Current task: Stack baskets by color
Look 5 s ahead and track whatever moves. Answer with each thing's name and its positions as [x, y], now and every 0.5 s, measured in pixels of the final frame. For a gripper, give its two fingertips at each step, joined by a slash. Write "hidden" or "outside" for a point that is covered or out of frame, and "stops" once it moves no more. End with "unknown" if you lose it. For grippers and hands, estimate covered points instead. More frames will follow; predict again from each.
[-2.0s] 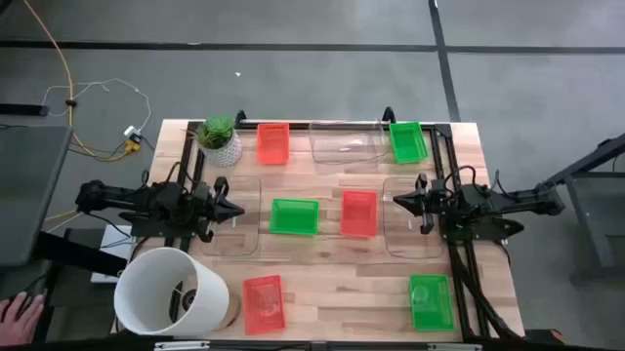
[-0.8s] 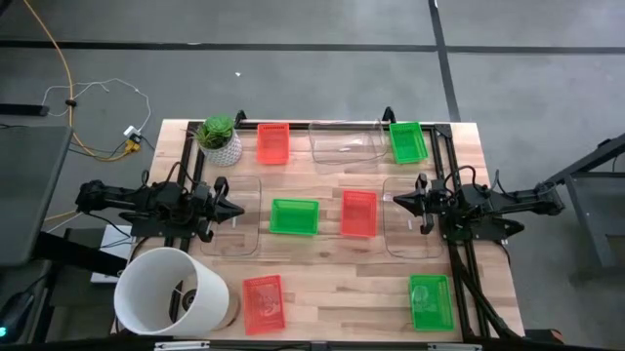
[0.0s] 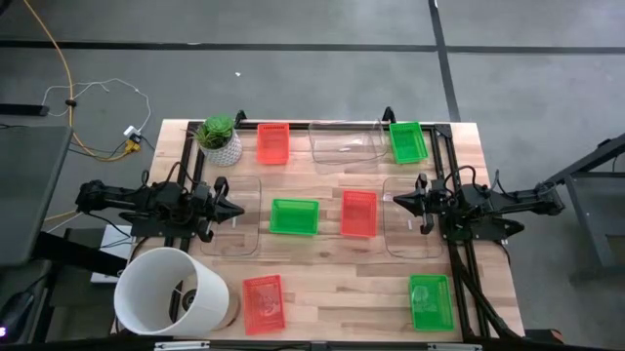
robot's left gripper: [243, 213]/[243, 213] [243, 213]/[243, 213] [243, 213]/[243, 213] [233, 185]/[233, 185] [237, 175]/[237, 175] [241, 177]/[241, 177] [242, 173]/[242, 173] stops
robot's right gripper: [393, 199]/[393, 199] [393, 199]/[393, 199] [393, 199]/[393, 199] [393, 199]/[393, 199] [394, 198]/[394, 198] [420, 164]/[420, 164] [400, 161]/[400, 159] [399, 149]/[410, 147] [418, 145]/[431, 144] [419, 145]/[432, 147] [419, 149]/[428, 153]

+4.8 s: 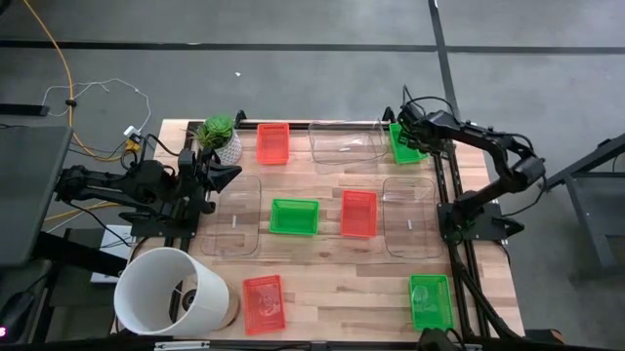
green plastic basket: [408, 142] [408, 142] [390, 141] [373, 140] [352, 149] [318, 200] [294, 214] [299, 214] stops
robot's right gripper: [419, 147]/[429, 151] [418, 151]/[425, 153] [427, 140]/[427, 140] [412, 110]/[412, 110] [367, 150]/[367, 150] [330, 196]/[330, 196] [305, 204]/[305, 204] [313, 202]/[313, 202] [314, 201]/[314, 201] [311, 200]/[311, 193] [313, 198]/[313, 192]

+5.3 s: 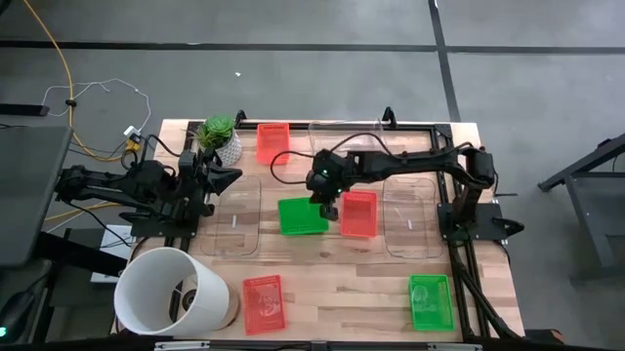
robot's right gripper: [309, 203]/[309, 203] [304, 200]/[304, 200] [315, 188]/[315, 188] [352, 183]/[352, 183] [362, 183]/[362, 183] [362, 184]/[362, 184] [371, 215]/[371, 214] [415, 291]/[416, 289] [428, 322]/[438, 312] [424, 339]/[431, 326] [429, 333]/[432, 320]

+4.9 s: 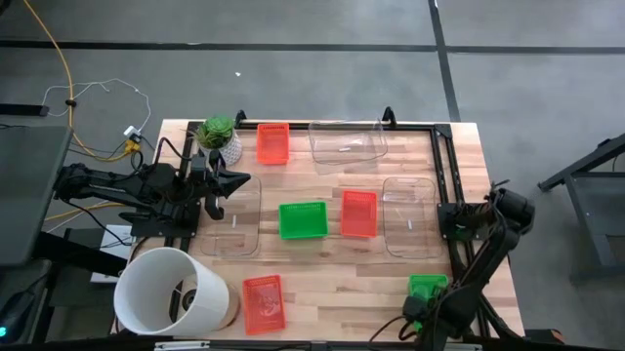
green plastic basket: [431, 302] [413, 312] [395, 321] [335, 242] [302, 206] [301, 201] [317, 203] [306, 212] [304, 215] stops
robot's left gripper: [250, 176]/[250, 176] [250, 176]/[250, 176] [250, 176]/[250, 176] [250, 177]/[250, 177] [237, 178]/[237, 178] [238, 169]/[238, 169] stops
robot's right gripper: [429, 336]/[433, 322] [429, 337]/[429, 336] [413, 347]/[413, 347] [351, 252]/[351, 252] [329, 218]/[329, 218] [324, 214]/[324, 214] [335, 210]/[335, 210] [325, 216]/[325, 216] [326, 219]/[326, 219] [329, 221]/[329, 221] [324, 223]/[322, 222]

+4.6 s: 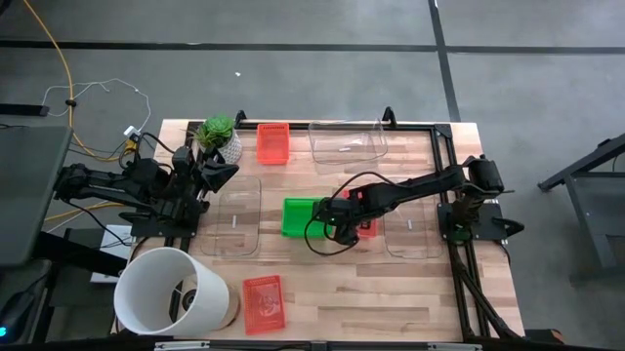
robot's left gripper: [239, 167]/[239, 167] [239, 168]/[239, 168] [239, 168]/[239, 168] [239, 166]/[239, 166] [239, 163]/[239, 163] [253, 173]/[253, 173] [256, 168]/[256, 168] [277, 151]/[281, 159] [280, 150]/[288, 161] [281, 155]/[286, 167] [273, 155]/[277, 167]
robot's right gripper: [329, 221]/[329, 221] [323, 223]/[319, 221] [330, 208]/[322, 203] [373, 185]/[372, 182] [383, 178]/[383, 177] [388, 172]/[388, 172] [385, 175]/[385, 175] [384, 175]/[384, 175] [382, 177]/[382, 177] stops

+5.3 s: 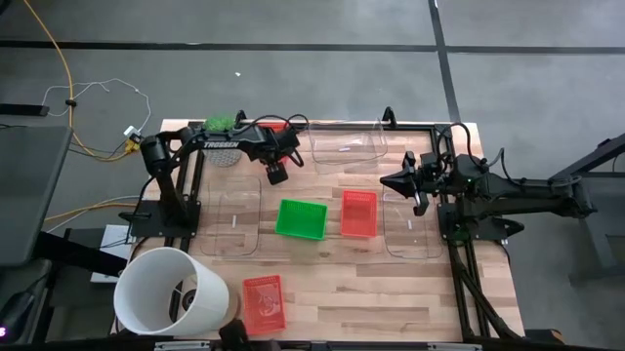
red plastic basket: [272, 143] [272, 143] [274, 138] [275, 133] [291, 143] [307, 222] [291, 269] [274, 292] [265, 302] stops
white table lamp: [176, 292] [176, 292] [176, 292] [176, 292] [176, 292] [176, 292] [176, 292] [171, 300] stops
robot's left gripper: [271, 154]/[275, 165] [267, 159]/[269, 166] [270, 156]/[270, 156] [270, 146]/[270, 146] [289, 172]/[289, 172] [299, 253]/[299, 253] [284, 297]/[284, 297] [264, 327]/[264, 327] stops

